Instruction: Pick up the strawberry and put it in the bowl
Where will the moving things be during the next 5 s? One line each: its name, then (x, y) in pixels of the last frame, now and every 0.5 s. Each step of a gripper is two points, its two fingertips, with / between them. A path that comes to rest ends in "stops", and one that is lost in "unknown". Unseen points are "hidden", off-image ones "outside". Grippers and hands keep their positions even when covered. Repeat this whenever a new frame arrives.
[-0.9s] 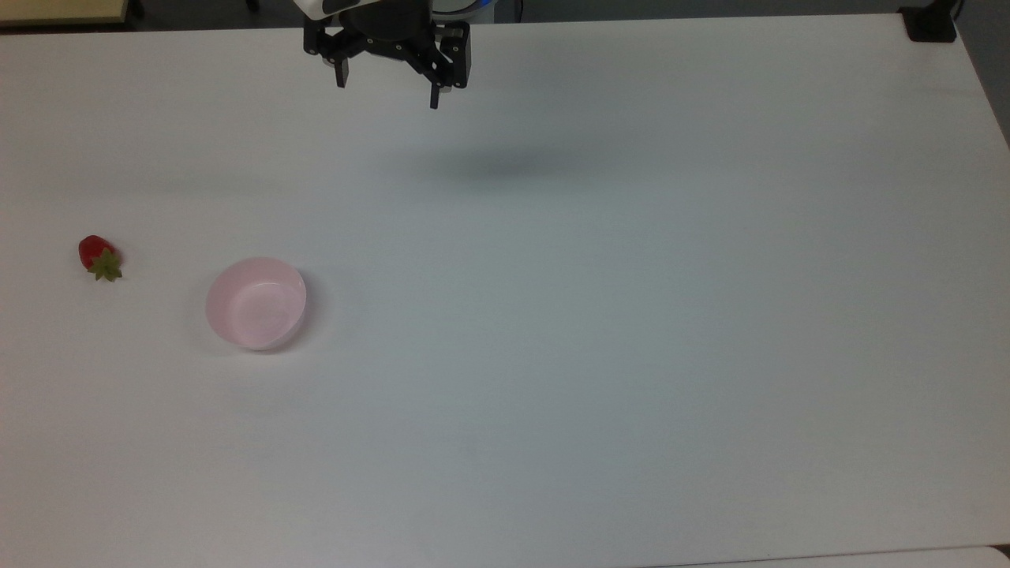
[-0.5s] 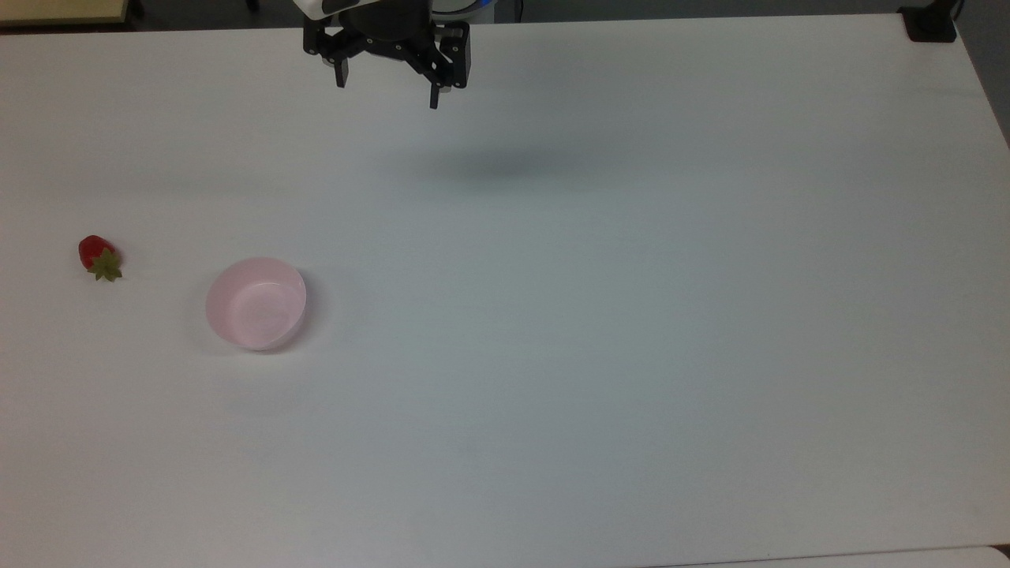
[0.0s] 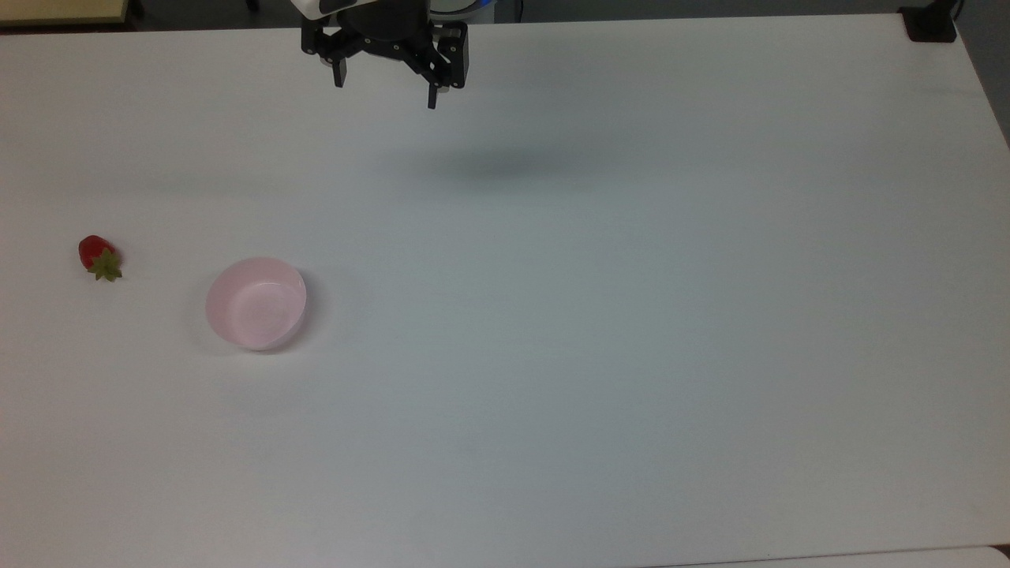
red strawberry: (99, 257) (99, 257) (99, 257) (99, 257) (99, 257) (99, 257) (96, 257) (96, 261) (149, 278) (244, 294) (259, 295)
gripper: (342, 80)/(425, 99) (300, 77)/(384, 97) (215, 96)/(300, 114) (141, 147)/(223, 160) (71, 191)/(149, 183) (60, 243)/(132, 235) (68, 266)/(130, 260) (78, 264)/(113, 263) (126, 278)/(161, 282) (249, 306)/(289, 312) (241, 241)/(318, 251)

